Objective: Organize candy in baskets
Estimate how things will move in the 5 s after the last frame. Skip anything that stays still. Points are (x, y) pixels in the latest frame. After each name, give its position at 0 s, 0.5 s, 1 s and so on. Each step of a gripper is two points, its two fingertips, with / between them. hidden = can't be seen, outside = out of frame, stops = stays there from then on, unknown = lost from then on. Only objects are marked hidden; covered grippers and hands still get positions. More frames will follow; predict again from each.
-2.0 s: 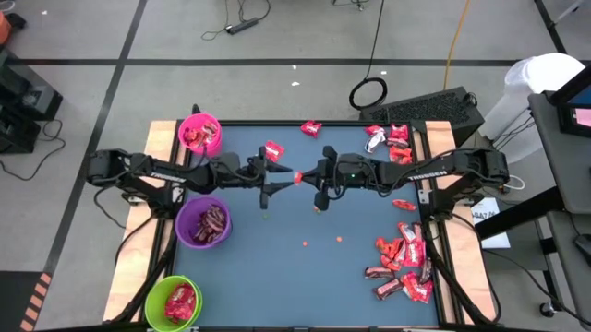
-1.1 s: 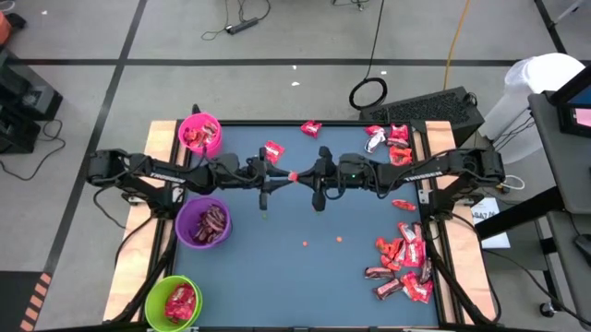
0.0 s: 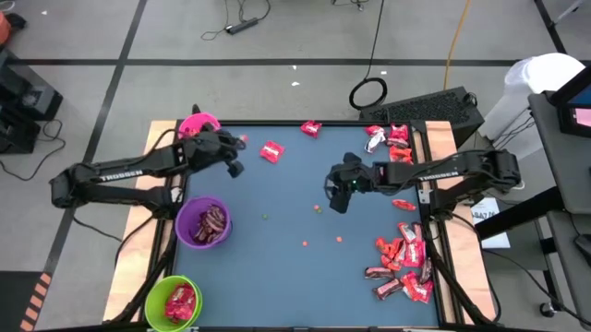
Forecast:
orange wrapped candy: (243, 139) hidden hidden hidden (200, 132) stops
orange wrapped candy: (398, 157) (398, 157) (398, 157) (398, 157) (398, 157) hidden hidden hidden hidden (309, 160) (301, 166)
robot's left gripper: (241, 140)/(243, 143) (206, 121)/(209, 124) (195, 122)/(204, 127) (253, 139)/(258, 149) (270, 161)/(272, 172) (270, 162)/(273, 173) (270, 162)/(273, 173) (270, 162)/(273, 173) (269, 159)/(272, 171) (275, 164)/(277, 175) (286, 171)/(287, 183)
robot's right gripper: (325, 188)/(328, 179) (325, 190)/(328, 181) (325, 190)/(328, 181) (325, 188)/(329, 179) (341, 173)/(346, 166) (379, 158)/(387, 151) (389, 165)/(400, 159) (393, 165)/(395, 164) (379, 164)/(380, 164) (332, 163)/(332, 162) (299, 172)/(299, 171)

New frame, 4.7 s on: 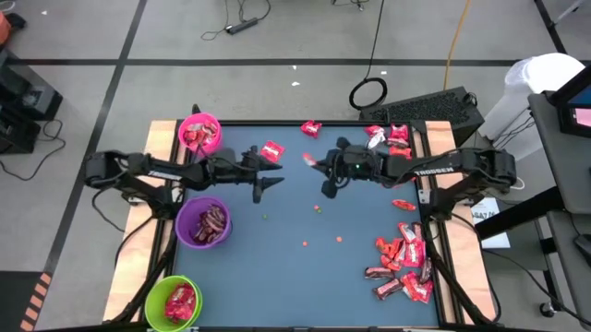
orange wrapped candy: (309, 160) (295, 170) (288, 176) (286, 178) hidden hidden hidden hidden hidden hidden (207, 134)
robot's left gripper: (282, 168)/(283, 179) (287, 170)/(287, 182) (288, 178)/(286, 190) (287, 181)/(287, 184) (281, 173)/(281, 175) (226, 130)/(227, 131) (199, 124)/(201, 125) (197, 121)/(207, 127) (238, 119)/(245, 129) (256, 153)/(259, 164) (258, 159)/(260, 170)
robot's right gripper: (313, 165)/(313, 165) (294, 178)/(295, 177) (290, 183)/(290, 182) (289, 183)/(290, 176) (312, 182)/(315, 172) (323, 188)/(326, 178) (323, 189)/(325, 180) (323, 189)/(325, 180) (326, 182)/(330, 173) (358, 160)/(364, 153) (387, 154)/(394, 149)

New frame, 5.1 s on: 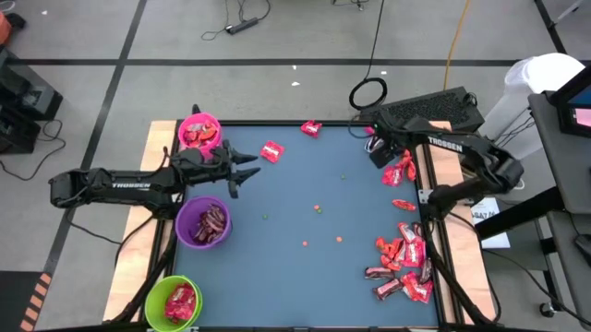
orange wrapped candy: (400, 151) (400, 151) (400, 151) hidden (313, 154) (301, 162) (291, 171) (289, 174) (276, 167) hidden hidden
robot's left gripper: (258, 159)/(260, 170) (258, 159)/(260, 170) (258, 159)/(260, 170) (258, 159)/(260, 170) (258, 157)/(260, 168) (268, 164)/(269, 176) (286, 171)/(286, 183) (290, 175)/(290, 180) (279, 171)/(280, 173) (232, 141)/(234, 143) (200, 128)/(202, 129)
robot's right gripper: (389, 154)/(396, 149) (394, 153)/(401, 148) (400, 155)/(402, 153) (384, 150)/(384, 149) (327, 154)/(327, 153) (298, 164)/(298, 164) (291, 173)/(291, 173) (290, 177)/(290, 177) (309, 186)/(308, 174) (321, 186)/(322, 174) (320, 191)/(321, 180)

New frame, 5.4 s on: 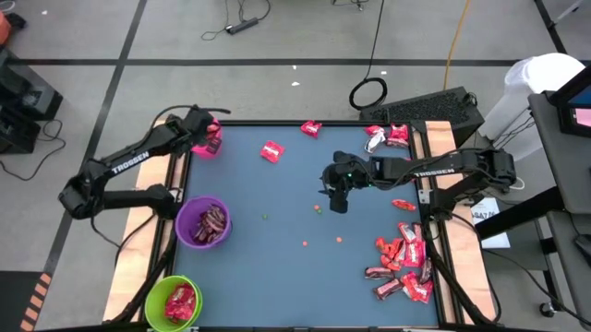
silver and brown candy bar: (376, 139) (376, 139) (376, 139) (376, 139) (376, 139) (376, 139) (376, 139) (376, 139) hidden hidden (310, 158)
robot's left gripper: (196, 128)/(201, 131) (201, 129)/(210, 133) (201, 136)/(209, 141) (203, 123)/(212, 128) (237, 129)/(243, 137) (259, 158)/(262, 166) stops
robot's right gripper: (319, 192)/(321, 180) (319, 192)/(321, 180) (319, 192)/(321, 180) (319, 191)/(321, 180) (330, 186)/(333, 175) (357, 162)/(366, 154) (368, 142)/(382, 139) (370, 141)/(381, 140) (369, 149)/(373, 148) (345, 156)/(347, 154) (306, 163)/(307, 161)

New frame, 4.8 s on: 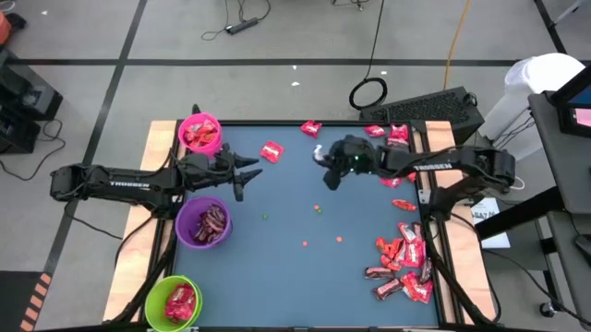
silver and brown candy bar: (319, 155) (296, 161) (279, 172) (269, 176) (263, 181) (237, 195) (211, 206) hidden hidden hidden (196, 220)
robot's left gripper: (260, 161)/(263, 171) (267, 170)/(268, 179) (274, 170)/(275, 179) (274, 174)/(275, 180) (272, 180)/(272, 185) (237, 198)/(237, 202) (205, 211)/(206, 215) (203, 208)/(206, 218) (241, 174)/(243, 189) (284, 180)/(283, 196) (276, 185)/(275, 200)
robot's right gripper: (319, 161)/(320, 159) (297, 168)/(297, 165) (280, 179)/(280, 176) (270, 182)/(271, 179) (289, 190)/(290, 178) (300, 200)/(300, 188) (301, 200)/(300, 189) (301, 199)/(301, 188) (301, 199)/(301, 188) (304, 200)/(304, 189) (317, 183)/(320, 173)

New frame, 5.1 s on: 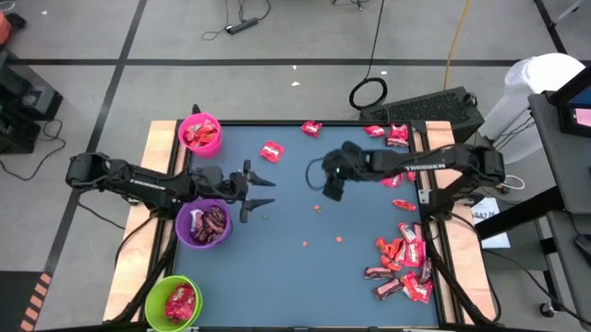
brown candy bar: (397, 142) hidden (397, 142) (396, 142) (396, 142) (383, 143) (338, 145) (297, 168) (278, 181) (275, 187) (275, 190)
robot's left gripper: (275, 186)/(275, 201) (275, 186)/(275, 200) (275, 186)/(275, 200) (275, 186)/(275, 200) (275, 185)/(275, 200) (275, 186)/(275, 200) (275, 183)/(275, 197) (275, 178)/(276, 192) stops
robot's right gripper: (327, 175)/(331, 166) (359, 142)/(365, 134) (379, 140)/(389, 131) (391, 146)/(399, 136) (392, 144)/(393, 142) (384, 141)/(384, 141) (339, 146)/(339, 146) (299, 170)/(299, 170) (280, 184)/(280, 184) (275, 186)/(275, 186) (282, 190)/(282, 186)

